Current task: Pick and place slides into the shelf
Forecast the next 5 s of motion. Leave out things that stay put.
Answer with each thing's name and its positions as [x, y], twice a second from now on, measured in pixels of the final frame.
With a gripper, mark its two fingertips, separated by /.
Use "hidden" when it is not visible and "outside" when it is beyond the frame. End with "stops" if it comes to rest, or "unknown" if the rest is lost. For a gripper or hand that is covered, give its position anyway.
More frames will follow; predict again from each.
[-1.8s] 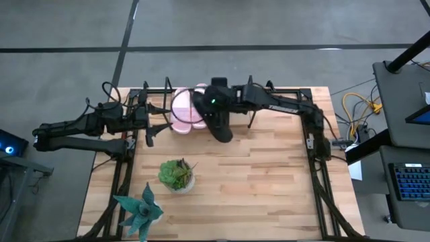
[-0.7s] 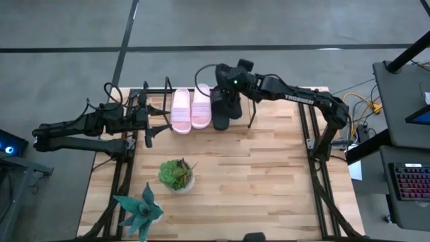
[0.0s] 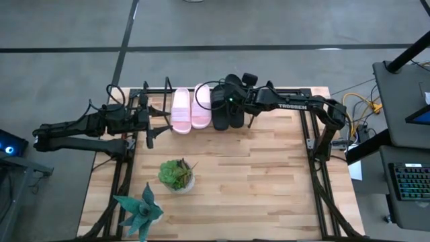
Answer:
black slide sandal: [234, 101] [240, 105] [240, 104] [239, 107] stops
robot's left gripper: [170, 114]/[172, 124] [168, 112]/[170, 123] [166, 111]/[168, 122] [167, 112]/[169, 122] [167, 113]/[169, 123] [168, 113]/[170, 123] [168, 113]/[170, 124] [161, 120]/[162, 130] [157, 128]/[158, 128] [167, 138]/[167, 138] [168, 148]/[168, 149]
robot's right gripper: [238, 88]/[239, 88] [243, 92]/[243, 92] [244, 92]/[244, 92] [242, 96]/[242, 96] [239, 99]/[239, 96] [238, 101]/[239, 93] [237, 103]/[239, 96] [210, 129]/[211, 124] [218, 140]/[219, 137] [219, 143]/[219, 140] [219, 144]/[220, 142]

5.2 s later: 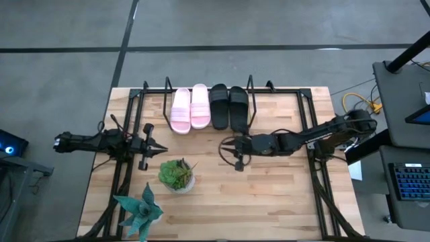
robot's right gripper: [220, 147]/[221, 145] [244, 157]/[243, 156] [247, 134]/[247, 134] [262, 134]/[262, 134] [270, 141]/[270, 141] stops

